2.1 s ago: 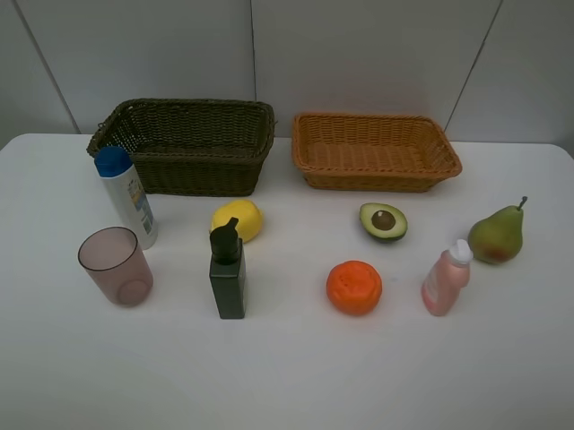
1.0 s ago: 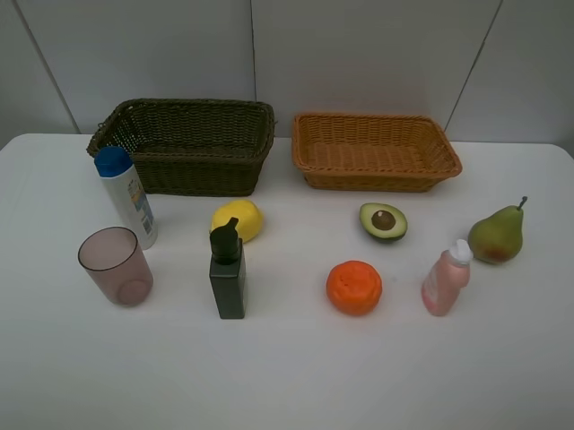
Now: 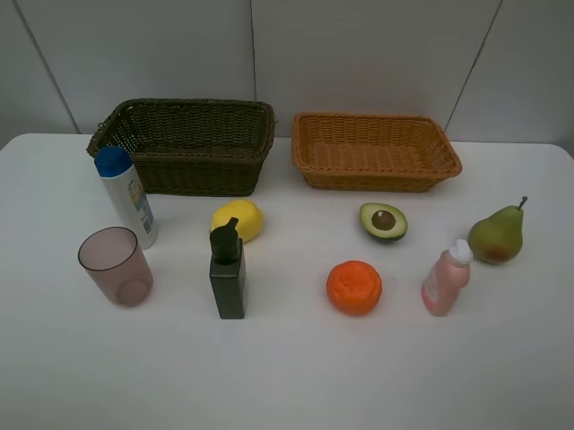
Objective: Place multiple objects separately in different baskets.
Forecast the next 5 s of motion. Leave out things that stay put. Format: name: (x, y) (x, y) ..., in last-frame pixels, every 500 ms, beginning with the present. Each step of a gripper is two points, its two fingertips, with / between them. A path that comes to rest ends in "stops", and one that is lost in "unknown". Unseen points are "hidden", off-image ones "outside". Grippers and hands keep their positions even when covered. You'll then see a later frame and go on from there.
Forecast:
black gripper: outside outside (526, 198)/(572, 193) (514, 203)/(569, 200) (495, 212)/(561, 210) (483, 221)/(551, 221) (474, 232)/(539, 233) (470, 238)/(531, 240) (474, 236)/(528, 238) (476, 236)/(526, 236) (479, 230)/(529, 231)

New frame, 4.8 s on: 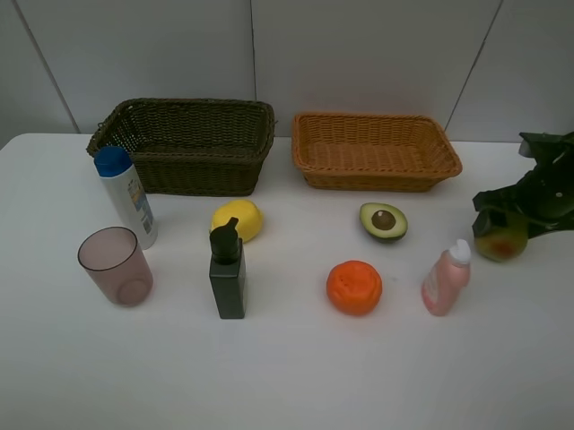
green pear: (501, 233) (510, 217) (514, 194) (486, 136) (453, 116) (427, 118) (420, 129) (419, 130) (419, 131) (394, 132) (370, 133)
black gripper: (476, 236)/(526, 236) (484, 219)/(537, 221) (487, 197)/(541, 196) (460, 139)/(511, 134) (429, 119)/(473, 113) (406, 120)/(445, 114) (401, 131)/(439, 125) (400, 132)/(439, 126) stops

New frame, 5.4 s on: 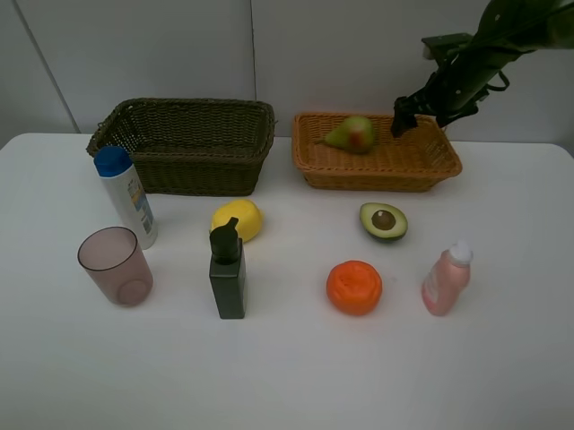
black gripper: (396, 135)/(441, 125) (399, 127)/(448, 119) (405, 118)/(456, 113) (416, 124)/(472, 116) (433, 151)/(497, 143) (456, 206)/(525, 194) (435, 227)/(503, 220) (425, 249)/(494, 246) (419, 273)/(488, 273) (417, 282)/(481, 281) (420, 286)/(476, 284)

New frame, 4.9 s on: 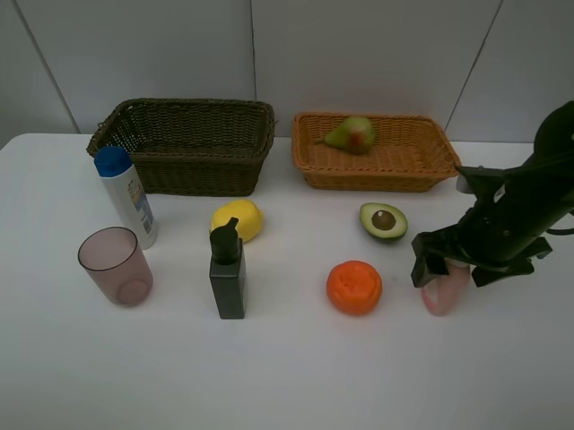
pink bottle with white cap: (447, 278) (449, 280) (454, 277) (464, 258) (465, 201) (412, 121) (320, 77) (259, 86) (245, 112) (237, 125) (237, 131)
black gripper: (417, 286)/(477, 285) (428, 286)/(470, 280) (437, 282)/(469, 273) (447, 263)/(481, 254) (448, 204)/(483, 193) (397, 121)/(433, 110) (307, 77)/(340, 67) (247, 87)/(276, 79) (235, 113)/(259, 108) (228, 127)/(251, 121) (229, 134)/(251, 128)

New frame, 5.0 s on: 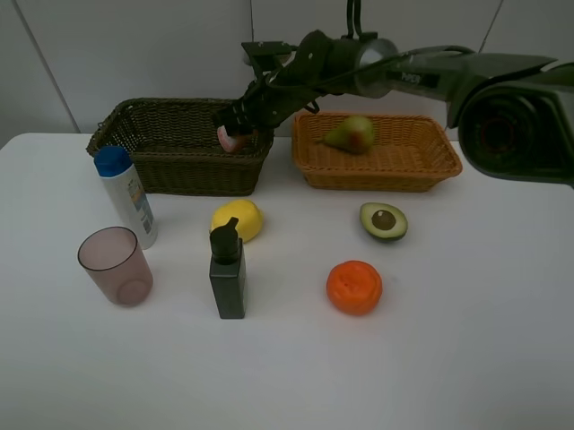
pink bottle with white cap: (237, 132) (241, 133) (251, 142) stops
black gripper: (229, 134)/(251, 128) (224, 132)/(254, 126) (211, 131)/(261, 125) (211, 131)/(261, 125) (211, 125)/(261, 117) (226, 116)/(276, 100) (265, 121)/(313, 100) (304, 133)/(355, 108) (342, 172)/(393, 146) (365, 208)/(413, 181) (364, 219)/(411, 195)

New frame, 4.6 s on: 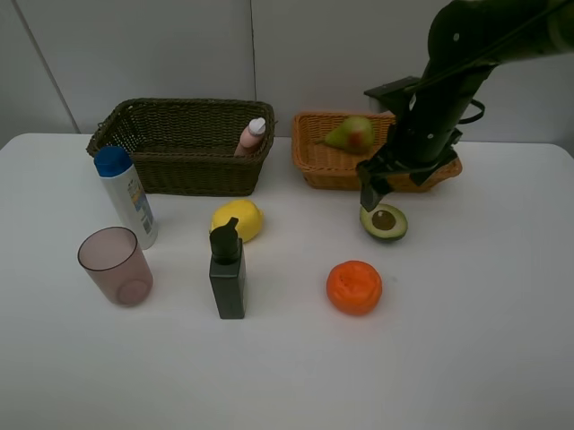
avocado half: (384, 221) (384, 221) (384, 221) (384, 221) (384, 221) (384, 221) (386, 222) (391, 205) (396, 188) (403, 166) (412, 136)
black gripper: (369, 211)/(417, 184) (362, 223)/(408, 199) (368, 231)/(413, 211) (360, 231)/(407, 212) (360, 241)/(408, 222) (366, 241)/(405, 222) (369, 240)/(404, 222) (373, 223)/(410, 204) (377, 207)/(415, 186) (383, 185)/(422, 163) (390, 151)/(431, 134)

